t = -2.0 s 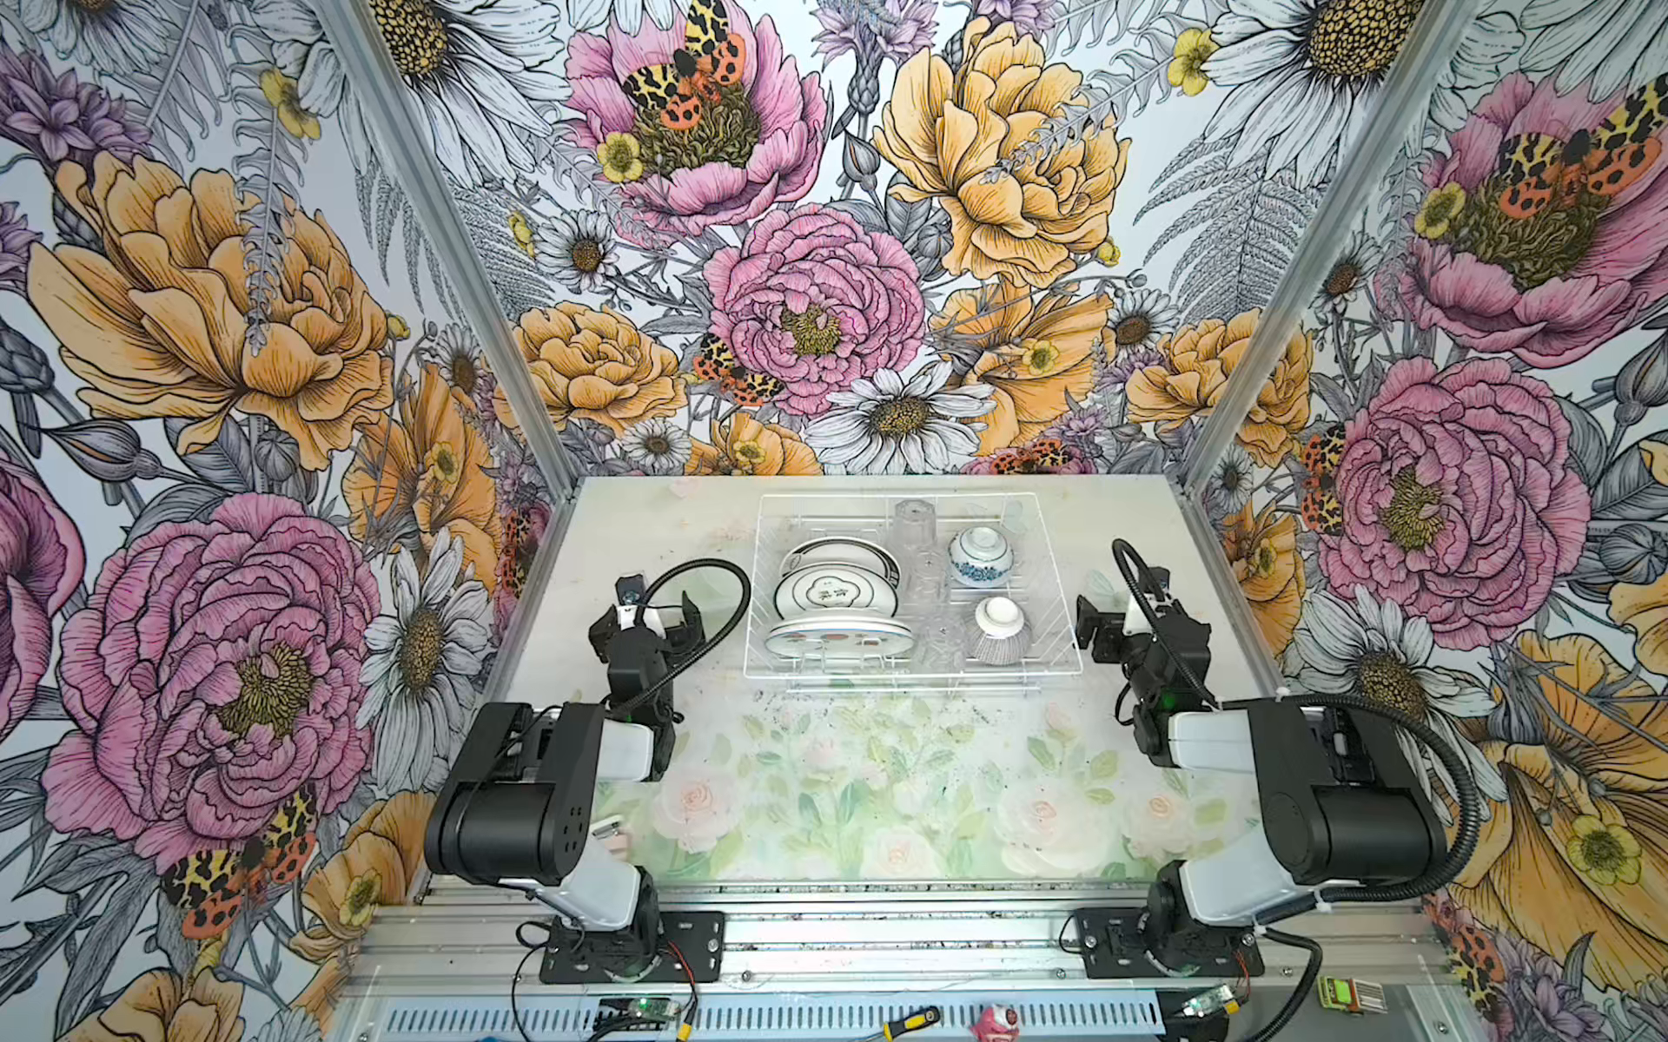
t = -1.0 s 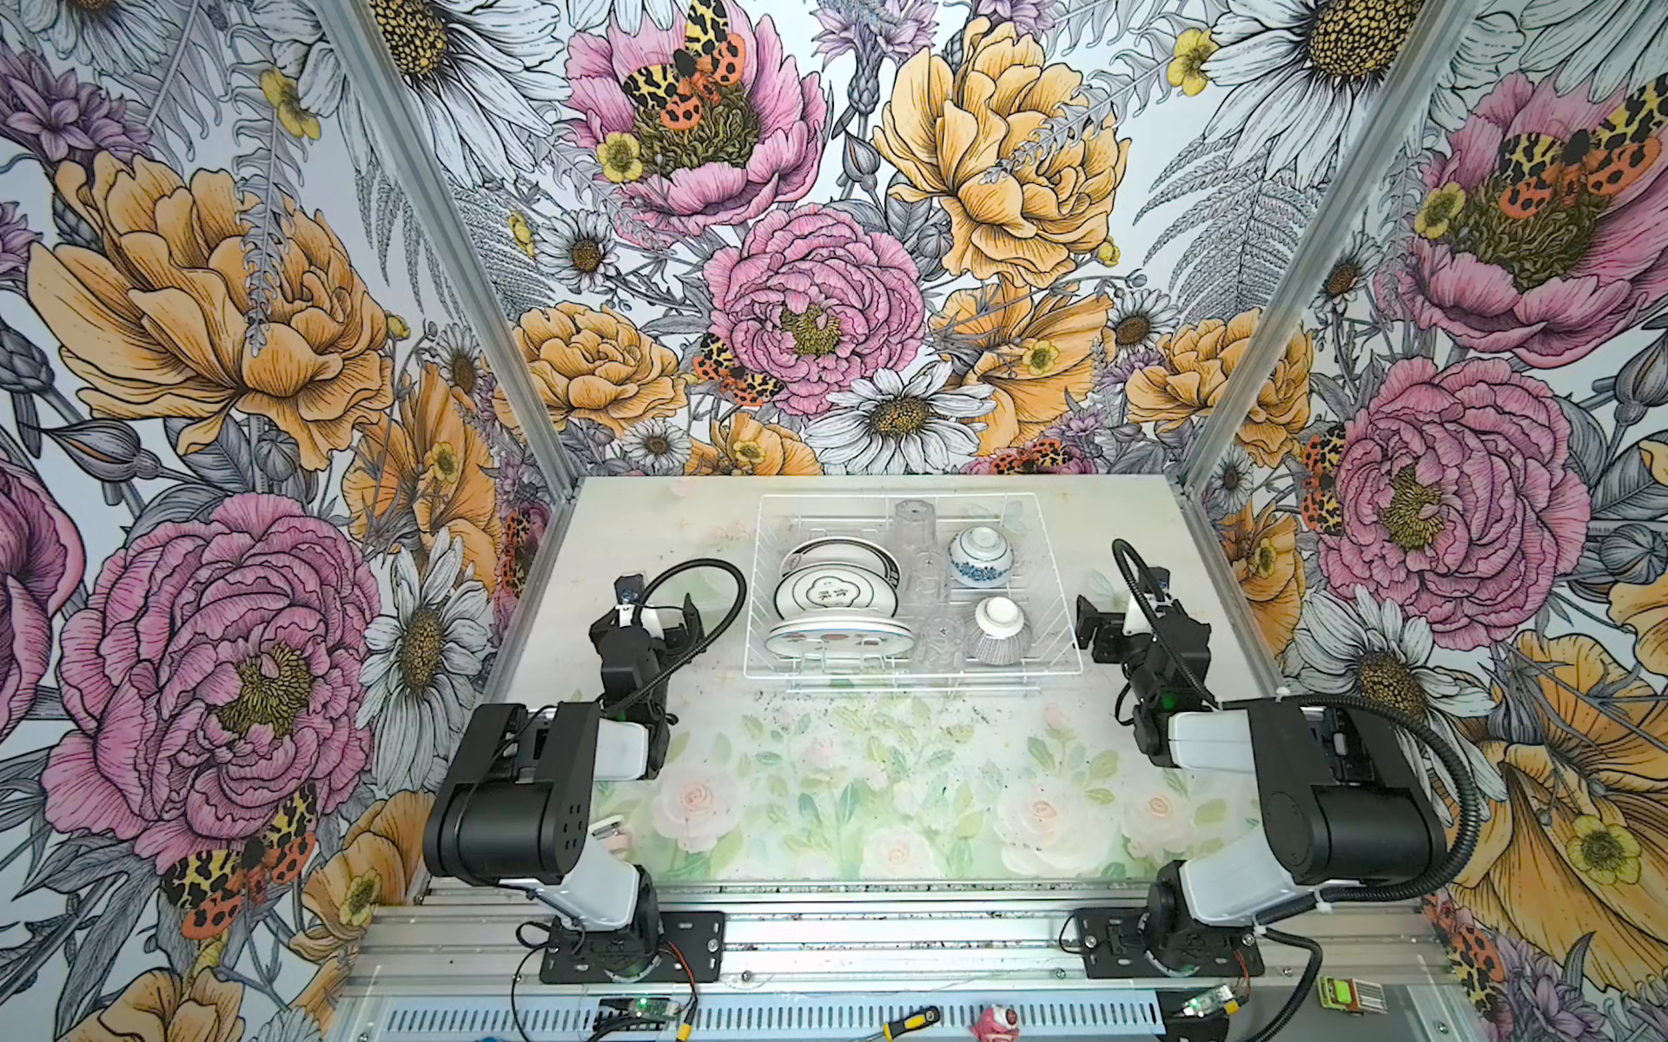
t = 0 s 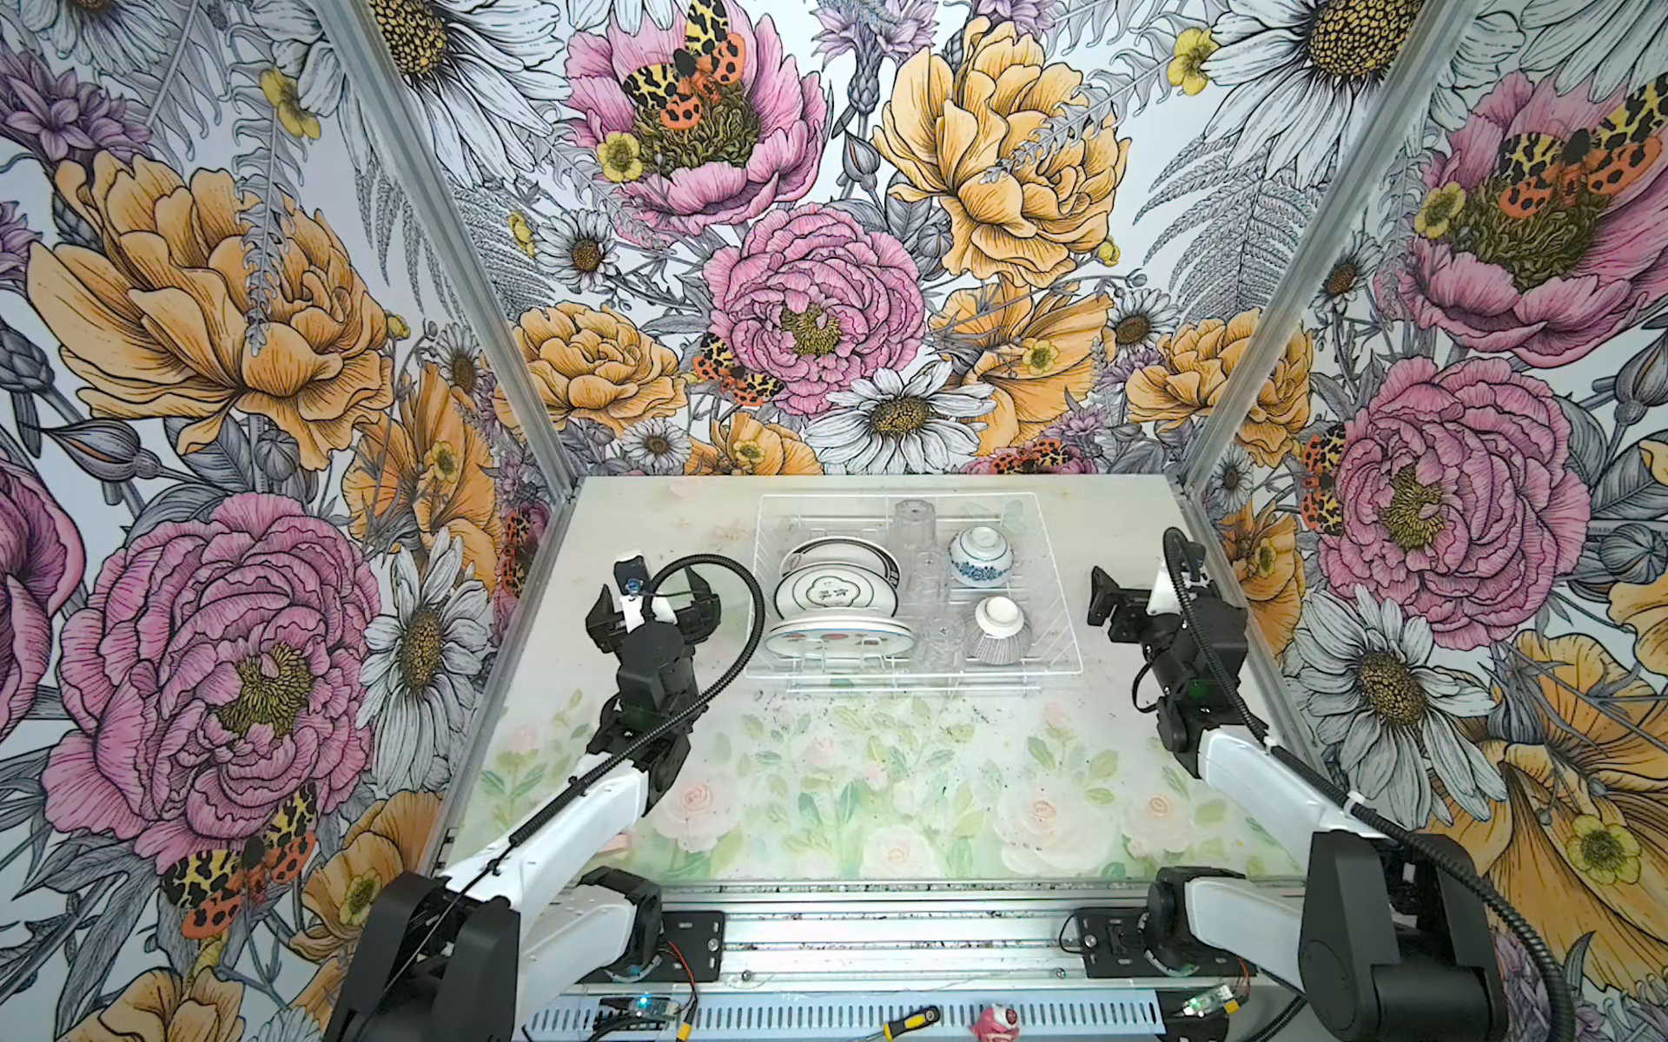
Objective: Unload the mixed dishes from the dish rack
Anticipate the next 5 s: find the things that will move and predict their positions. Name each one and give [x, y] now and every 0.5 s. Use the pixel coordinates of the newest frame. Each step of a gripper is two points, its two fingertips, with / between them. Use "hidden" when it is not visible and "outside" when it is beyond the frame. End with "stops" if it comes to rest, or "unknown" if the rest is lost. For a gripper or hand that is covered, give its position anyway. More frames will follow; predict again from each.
robot's left gripper: [611, 587]/[685, 566] [650, 623]/[722, 604] [675, 622]/[746, 608] [682, 625]/[751, 611] [687, 630]/[756, 618] [687, 636]/[756, 625] stops
robot's right gripper: [1095, 571]/[1162, 575] [1010, 599]/[1063, 588] [887, 653]/[925, 618] [865, 653]/[897, 619] [867, 648]/[897, 610] [855, 646]/[884, 607] [857, 650]/[882, 613] [862, 633]/[877, 610] [874, 614]/[883, 600] [883, 609]/[889, 598] [889, 607]/[895, 598]

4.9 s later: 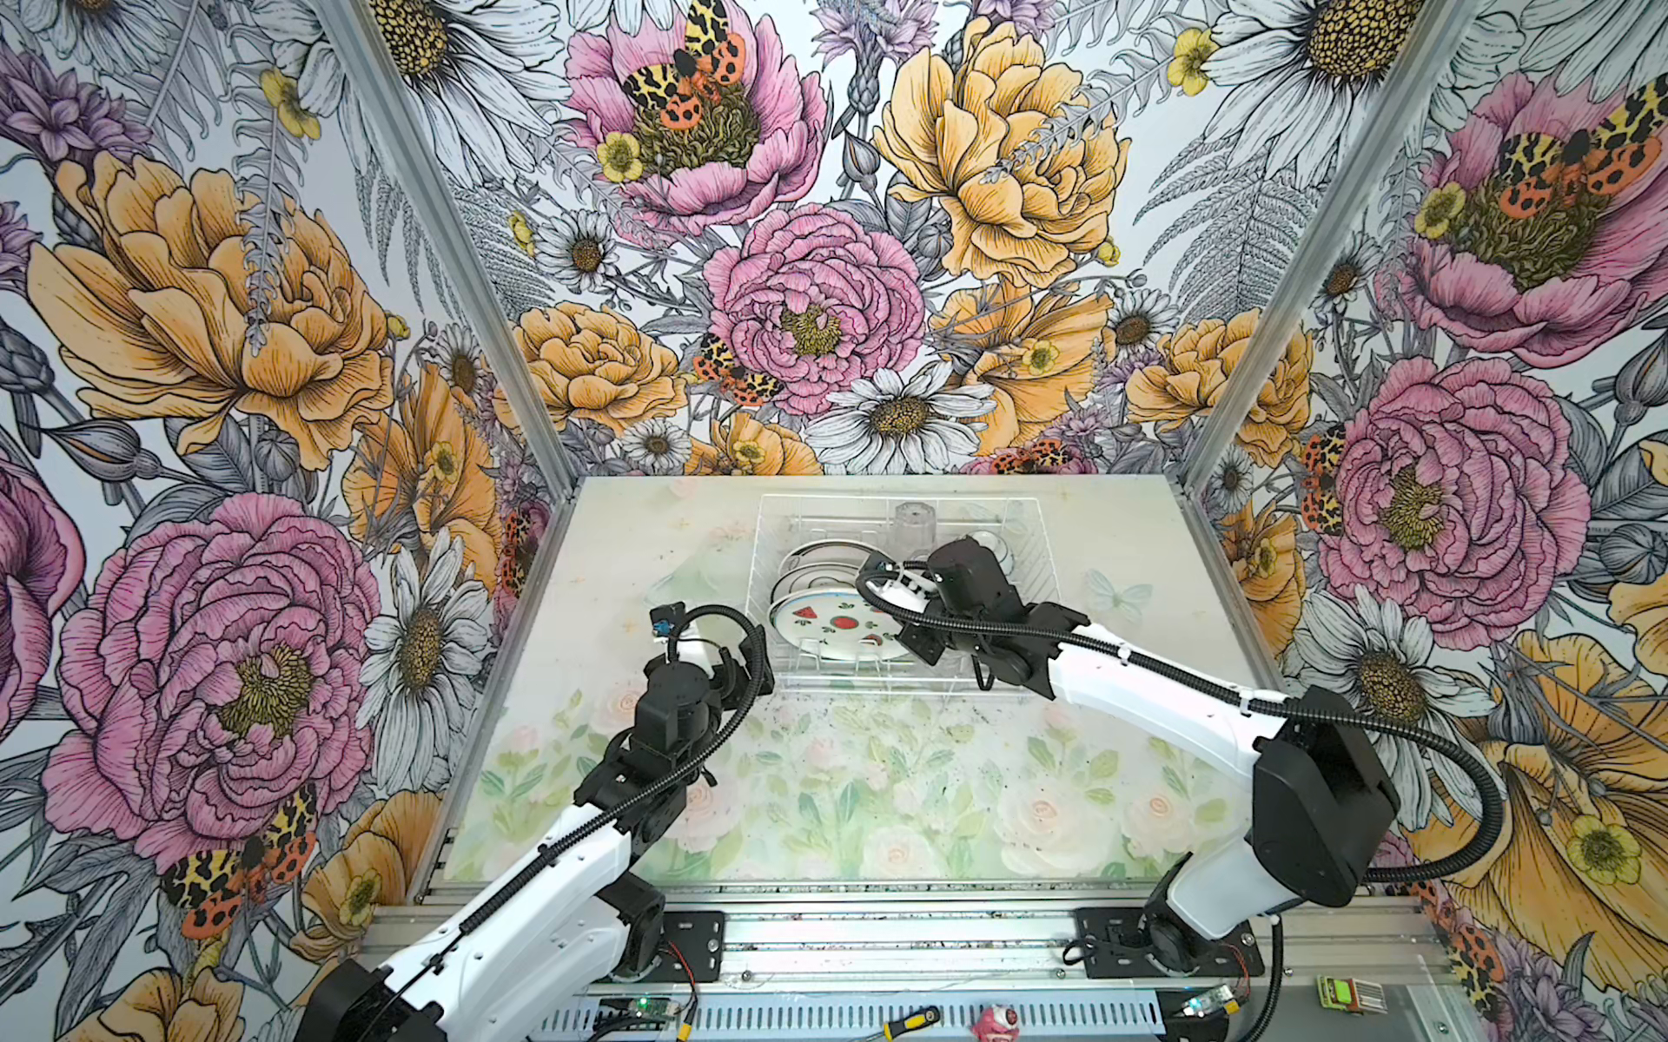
white plate with watermelon pattern: [842, 623] [843, 618] [844, 613] [844, 610] [849, 599] [845, 586] [850, 582] [859, 572] [861, 549] stops
robot's left gripper: [696, 641]/[762, 630] [696, 641]/[762, 630] [699, 643]/[764, 631] [701, 643]/[766, 632] [701, 643]/[766, 632] [701, 643]/[766, 632] [703, 644]/[768, 633] [719, 622]/[783, 612] [746, 601]/[806, 594] [768, 576]/[825, 572] [802, 553]/[829, 555]
robot's right gripper: [888, 608]/[894, 599] [897, 603]/[902, 596] [897, 603]/[902, 595] [898, 601]/[903, 595] [903, 592]/[907, 586] [901, 580]/[905, 574] [905, 573]/[910, 569] [918, 576]/[923, 572] [923, 561]/[928, 559] [911, 567]/[915, 565] [910, 564]/[914, 563]

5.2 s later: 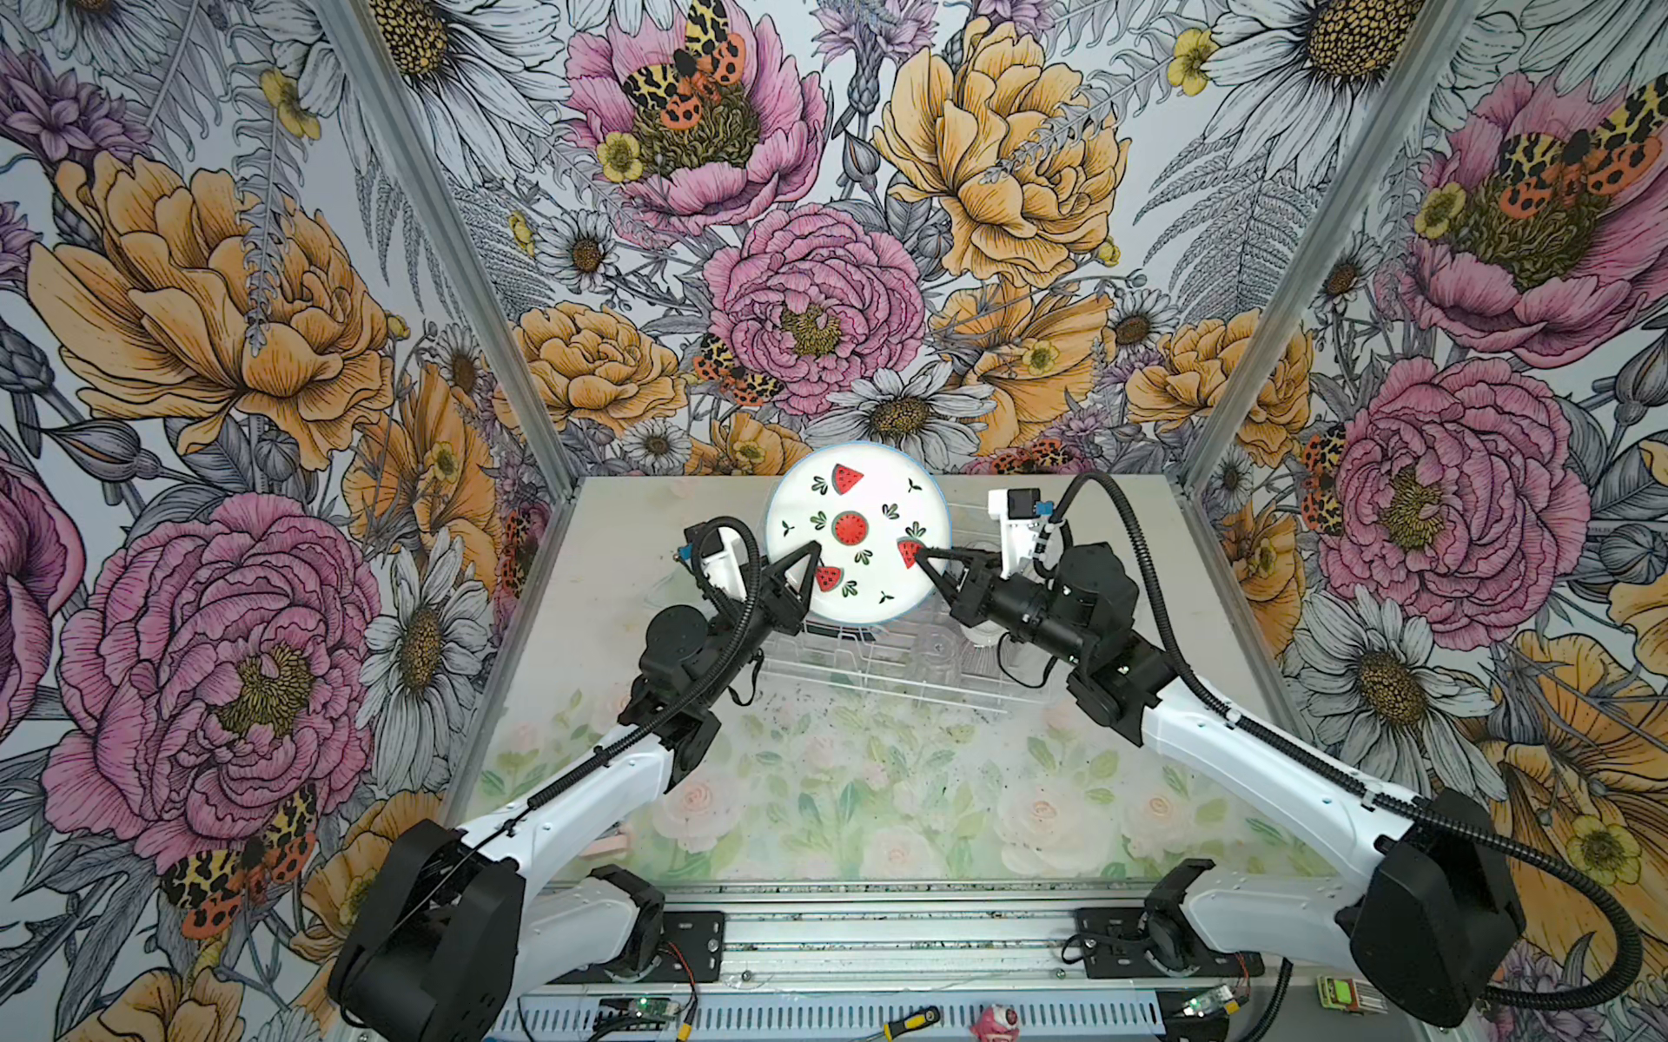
white plate with watermelon pattern: [858, 531] [873, 529] [808, 540] [683, 537] [633, 610] [659, 641] stops
robot's left gripper: [806, 547]/[823, 549] [819, 541]/[825, 543] [817, 549]/[822, 550] [640, 564]/[646, 560] [602, 632]/[607, 627] [626, 659]/[630, 654] [623, 679]/[657, 629] [634, 674]/[669, 626] [683, 661]/[733, 633] [694, 658]/[748, 636] [689, 664]/[744, 643]
robot's right gripper: [915, 555]/[919, 554] [908, 550]/[923, 547] [896, 571]/[936, 561] [927, 569]/[971, 551] [925, 575]/[970, 557] [911, 606]/[958, 591] [921, 611]/[973, 600] [938, 618]/[993, 610] [1012, 618]/[1068, 633] [1019, 652]/[1040, 658] [1048, 632]/[1052, 633]

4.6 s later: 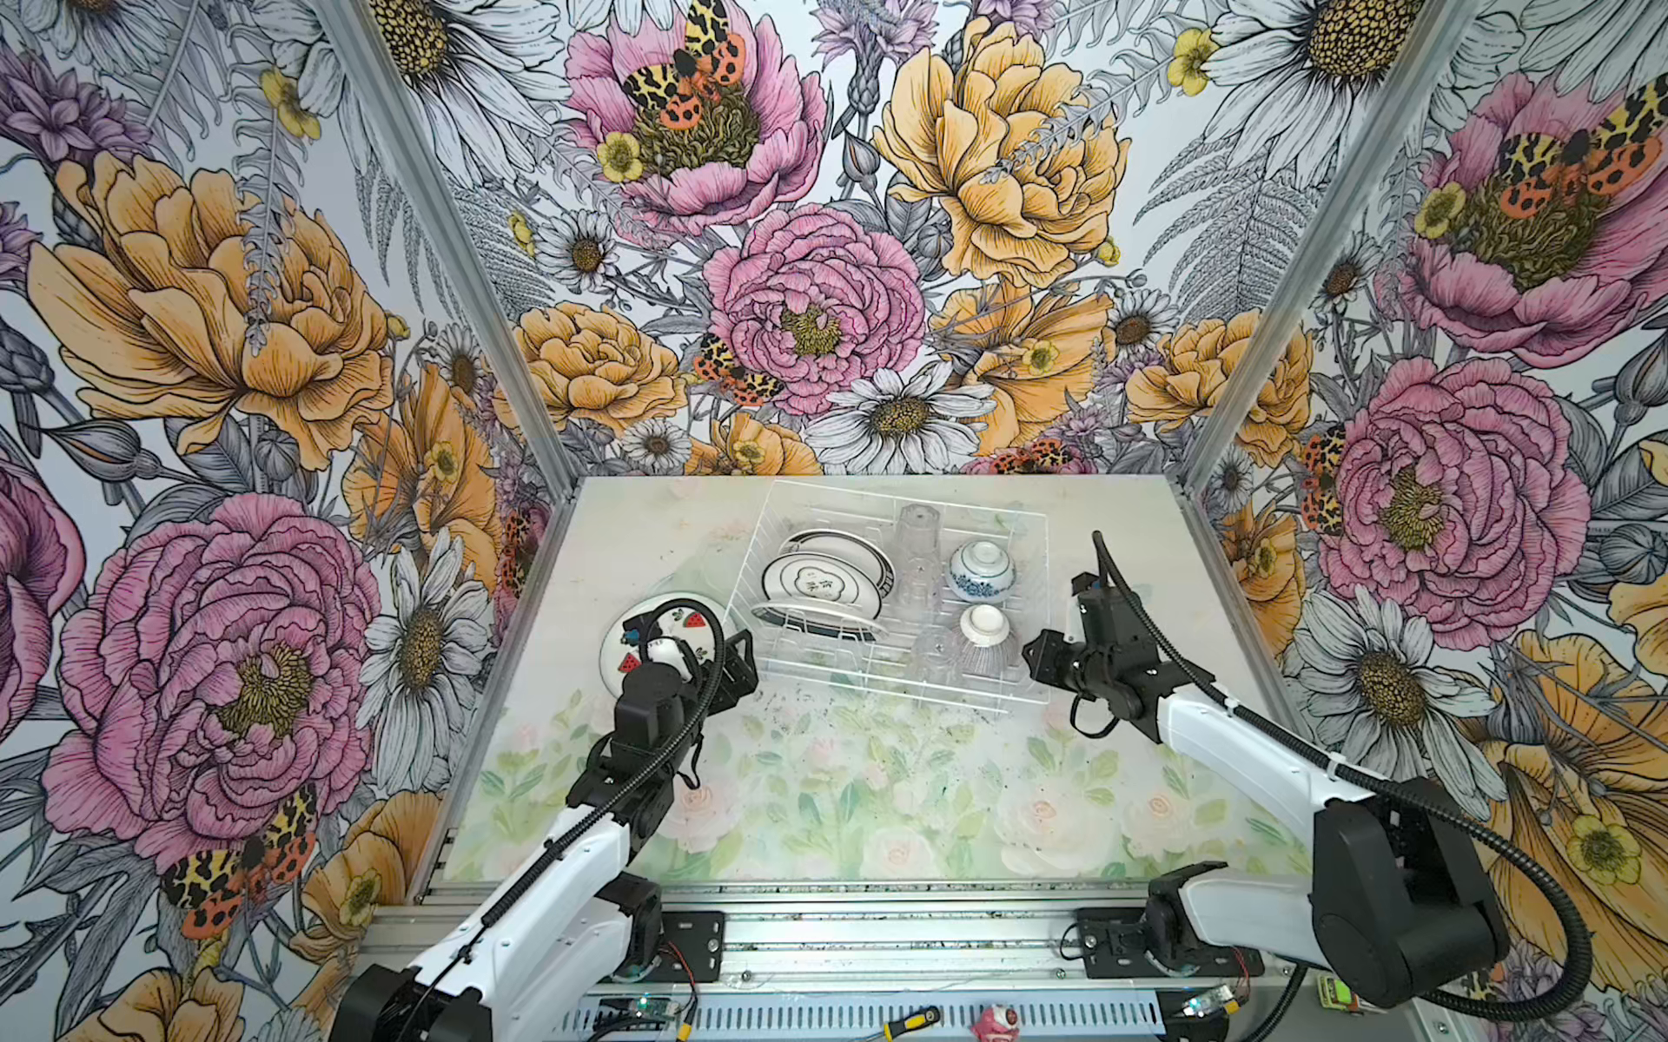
blue patterned bowl: [980, 568] [975, 550] [971, 538] stops
small white bowl: [983, 625] [986, 604] [987, 589] [985, 585] [983, 581] hidden hidden hidden hidden hidden hidden
robot's left gripper: [694, 657]/[748, 635] [688, 664]/[743, 643] [689, 665]/[744, 644] [699, 668]/[753, 647] [724, 662]/[774, 646] [740, 655]/[789, 644] [729, 659]/[782, 648] stops
robot's right gripper: [1026, 650]/[1038, 654] [1050, 626]/[1054, 627] [1039, 592]/[1042, 593] [1019, 562]/[1076, 564] [966, 597]/[1020, 583] [892, 632]/[931, 606] [869, 619]/[897, 591] [867, 615]/[884, 594] [864, 616]/[877, 594] [863, 598]/[869, 588] [876, 593]/[879, 588]

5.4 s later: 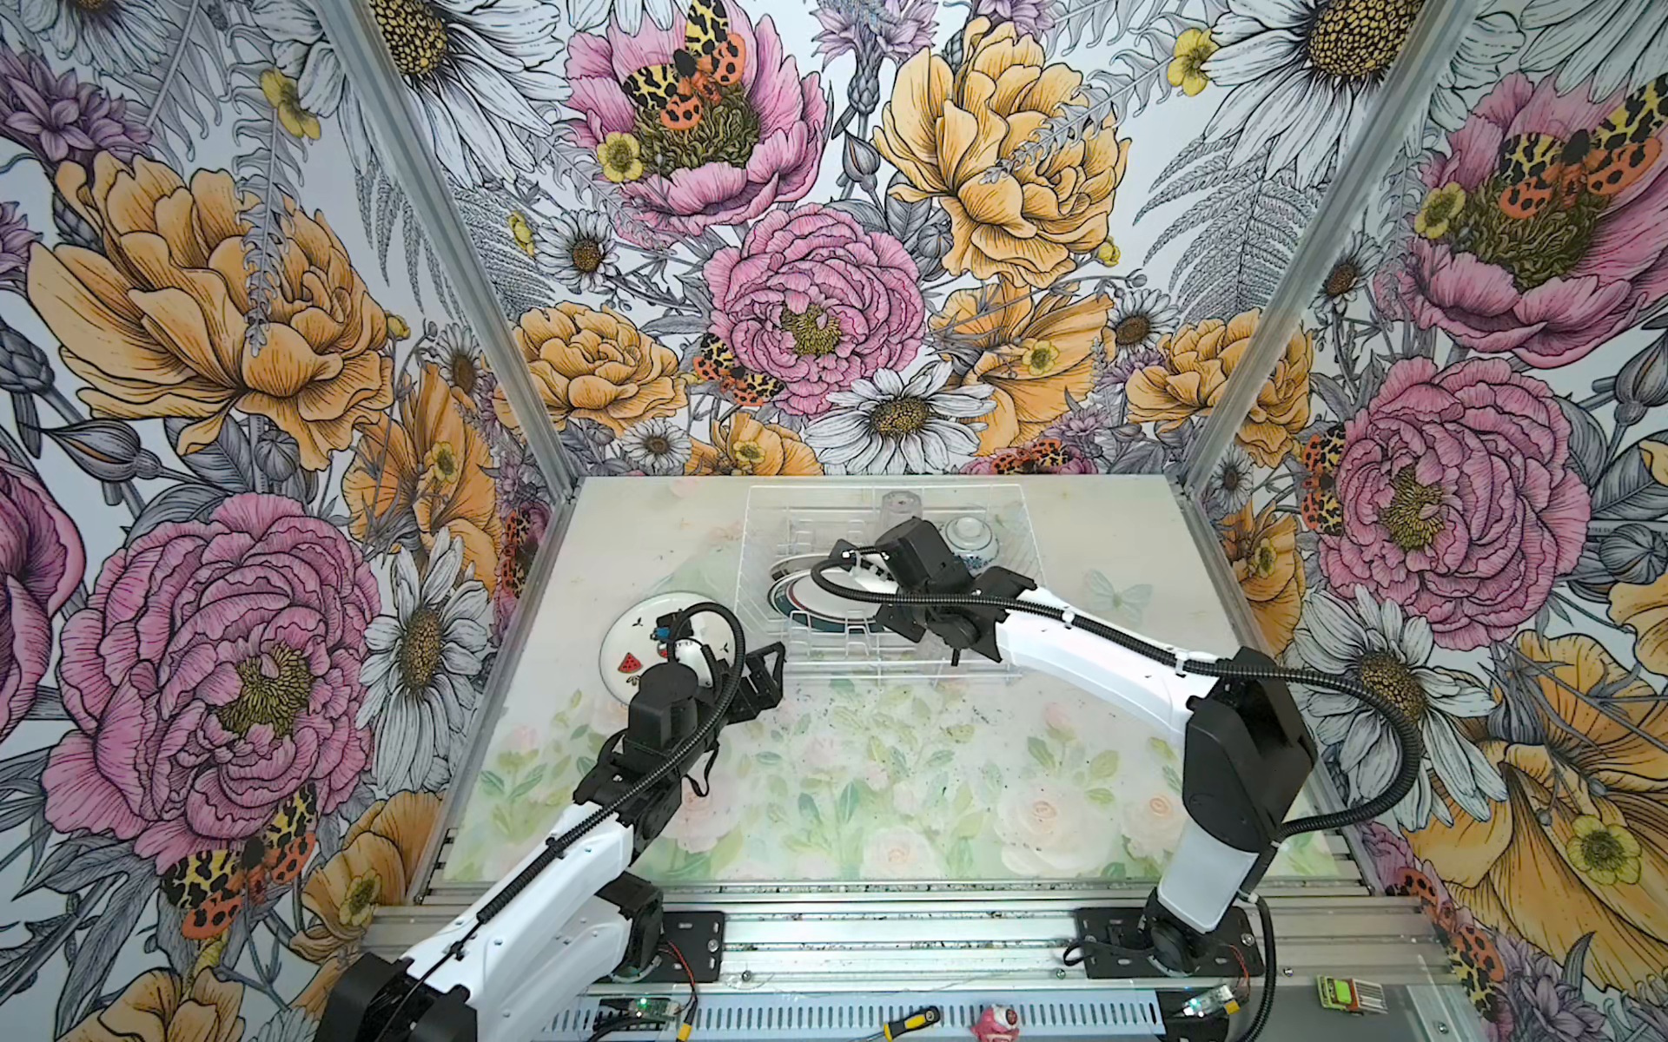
plate with green and red rim: [831, 597] [837, 578] [849, 539] [861, 514] [861, 504] [858, 492] [853, 461] [838, 456] [819, 462] stops
robot's left gripper: [727, 662]/[781, 648] [727, 662]/[780, 648] [727, 662]/[780, 648] [727, 662]/[780, 648] [727, 628]/[777, 610] [722, 577]/[772, 555] [740, 536]/[789, 520] [768, 538]/[794, 529] [784, 534]/[798, 530] stops
robot's right gripper: [890, 585]/[892, 582] [903, 564]/[906, 561] [915, 546]/[919, 544] [921, 543]/[924, 542] [918, 547]/[922, 547] [907, 539]/[911, 540] [900, 511]/[903, 512] [881, 510]/[884, 511] [863, 517]/[866, 518] stops

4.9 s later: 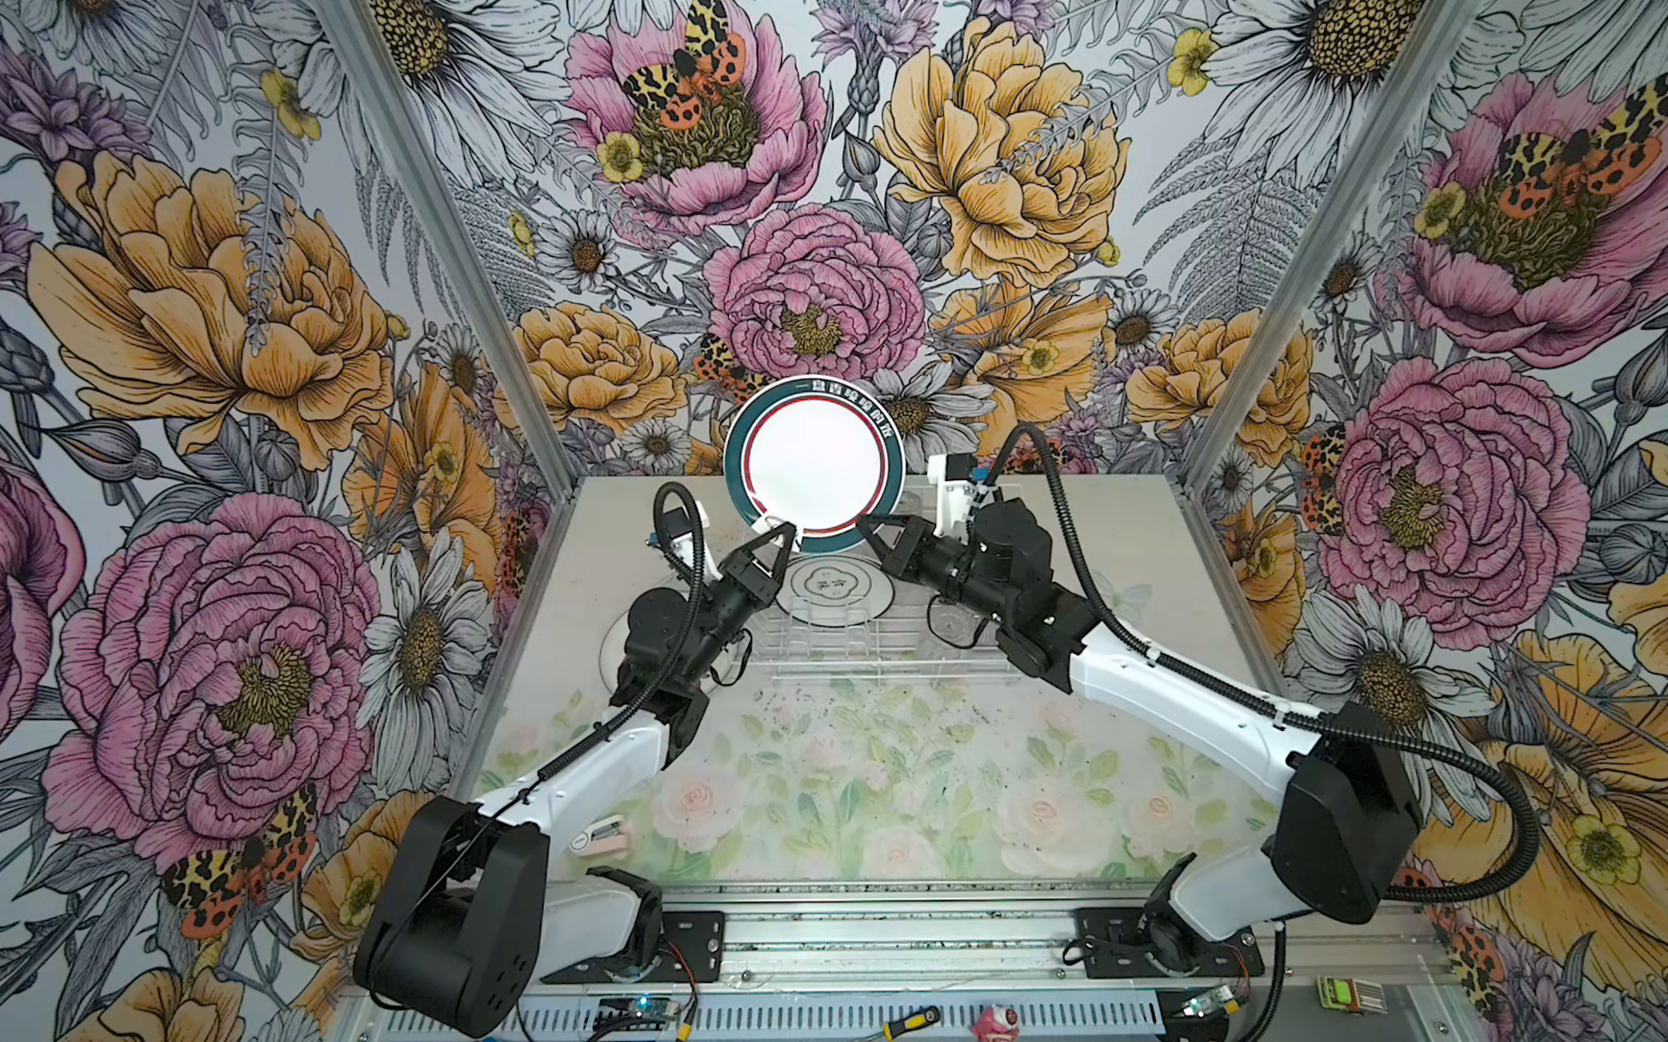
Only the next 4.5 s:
plate with green and red rim: [813, 466] [816, 472] [767, 489] [664, 527] [630, 591] [635, 636] [641, 648] [653, 655] stops
robot's left gripper: [791, 530]/[794, 529] [791, 532]/[793, 531] [740, 545]/[742, 543] [647, 584]/[649, 581] [624, 667]/[625, 664] [635, 697]/[636, 694] [641, 709]/[642, 705] [652, 715]/[653, 711] [655, 708]/[655, 704] [655, 714]/[663, 655]
robot's right gripper: [858, 521]/[860, 522] [848, 524]/[869, 530] [838, 518]/[880, 527] [841, 517]/[886, 524] [849, 513]/[897, 518] [846, 516]/[894, 519] [846, 515]/[895, 518] [852, 512]/[904, 516] [863, 506]/[917, 509] [869, 504]/[924, 507]

